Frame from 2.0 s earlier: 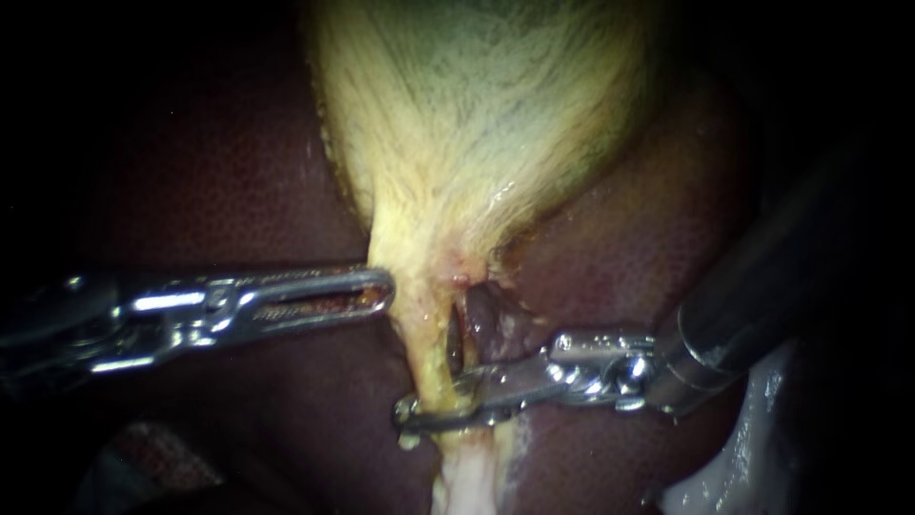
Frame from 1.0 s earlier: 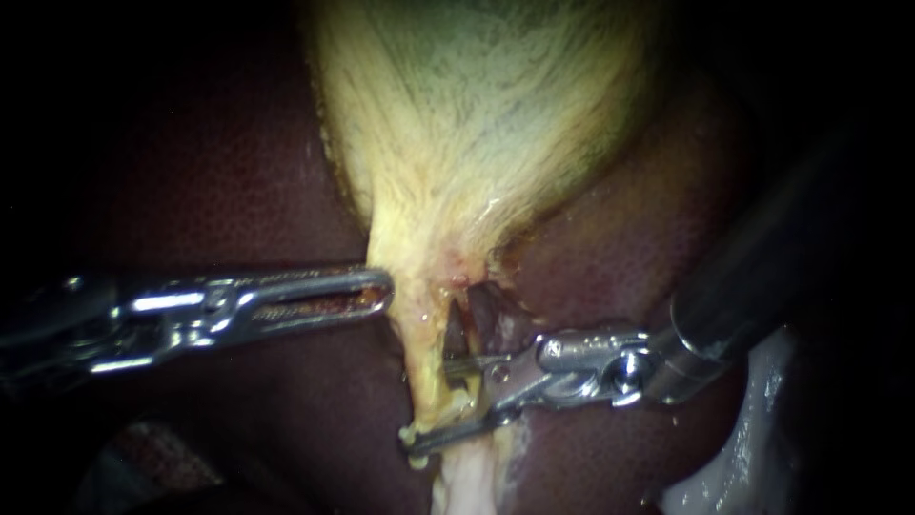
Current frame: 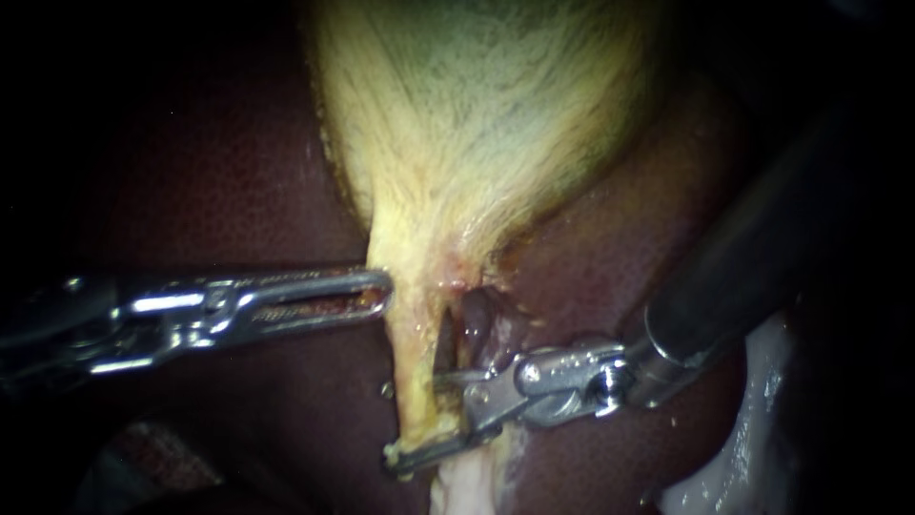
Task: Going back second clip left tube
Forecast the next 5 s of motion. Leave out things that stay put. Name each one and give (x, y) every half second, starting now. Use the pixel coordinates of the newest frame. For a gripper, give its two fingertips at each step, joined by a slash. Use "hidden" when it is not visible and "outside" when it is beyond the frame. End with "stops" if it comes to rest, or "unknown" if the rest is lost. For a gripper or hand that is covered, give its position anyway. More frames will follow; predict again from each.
right gripper: (382, 389)/(387, 468) (378, 393)/(392, 474) (390, 392)/(406, 473) (372, 382)/(383, 462) (376, 386)/(390, 468) (369, 388)/(383, 468) (377, 388)/(389, 468) (385, 388)/(395, 468) (375, 391)/(383, 466) (367, 391)/(376, 462) (376, 381)/(373, 454)

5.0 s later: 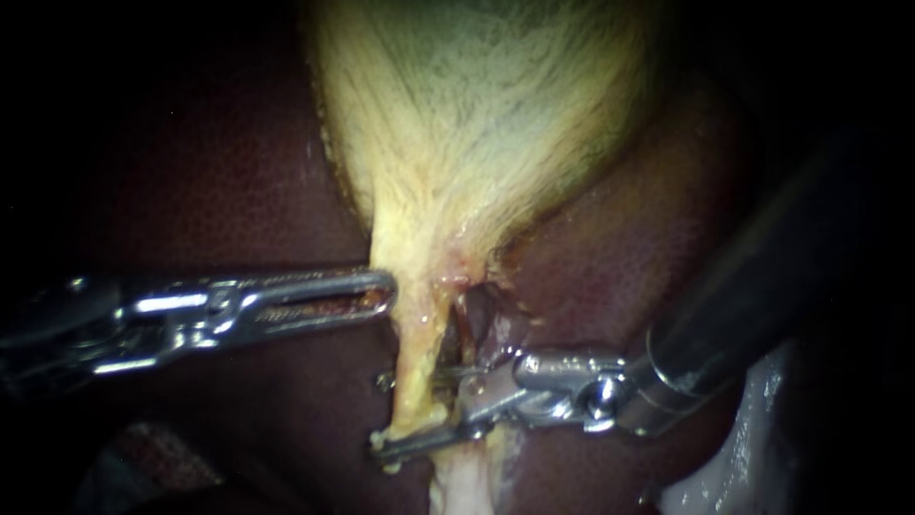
pale plastic surgical clip: (412, 426) (432, 413) (442, 409) (417, 425) (412, 432) (415, 440) (412, 439) (404, 438) (399, 437) (397, 441) (395, 445)
yellowish cystic duct tube: (416, 381) (429, 375) (436, 375) (419, 381) (413, 383) (414, 387) (412, 388) (407, 388) stops
right gripper: (376, 381)/(373, 454) (400, 367)/(394, 439) (412, 365)/(403, 436) (389, 378)/(379, 454) (382, 386)/(373, 459) (382, 396)/(379, 468) (372, 404)/(379, 469) (360, 408)/(369, 465) (352, 407)/(362, 464) (349, 407)/(360, 469) (349, 408)/(359, 474)

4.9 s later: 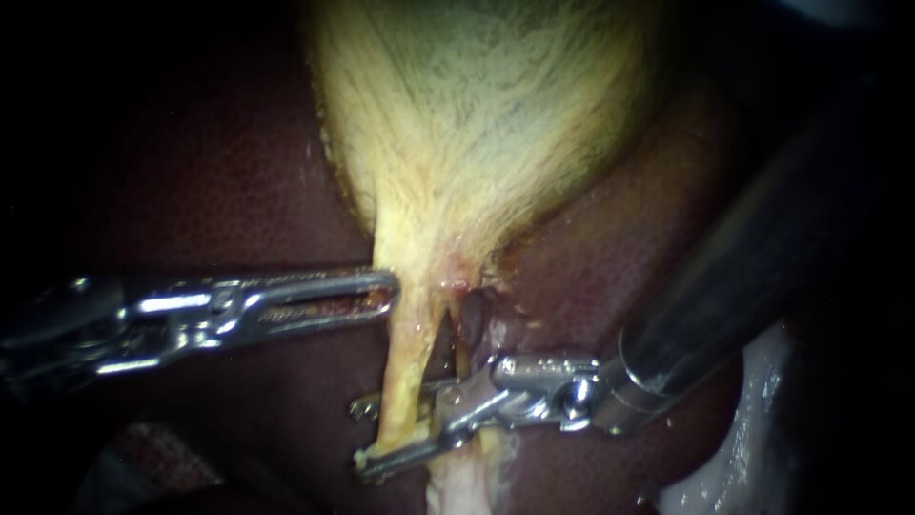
pale plastic surgical clip: (395, 446) (396, 442) (430, 423) (410, 428) (424, 431) (436, 430) (440, 412) (439, 406) stops
yellowish cystic duct tube: (402, 392) (403, 389) (427, 381) (415, 382) (424, 385) (433, 386) (439, 379) (442, 376) (441, 376) (442, 376) (448, 375)
left gripper: (399, 286)/(397, 298) (399, 286)/(397, 298) (396, 286)/(395, 298) (397, 285)/(396, 296) (397, 285)/(395, 296) (396, 285)/(394, 296) (394, 284)/(393, 296) (393, 283)/(392, 295) (393, 284)/(392, 296) (398, 287)/(397, 299) (419, 284)/(417, 294)
right gripper: (350, 409)/(359, 475) (346, 403)/(359, 472) (383, 382)/(393, 455) (362, 382)/(372, 456) (370, 399)/(384, 479) (379, 406)/(396, 490) (392, 378)/(407, 462) (433, 355)/(443, 445) (498, 321)/(504, 410) (543, 302)/(552, 394) (556, 290)/(568, 385)

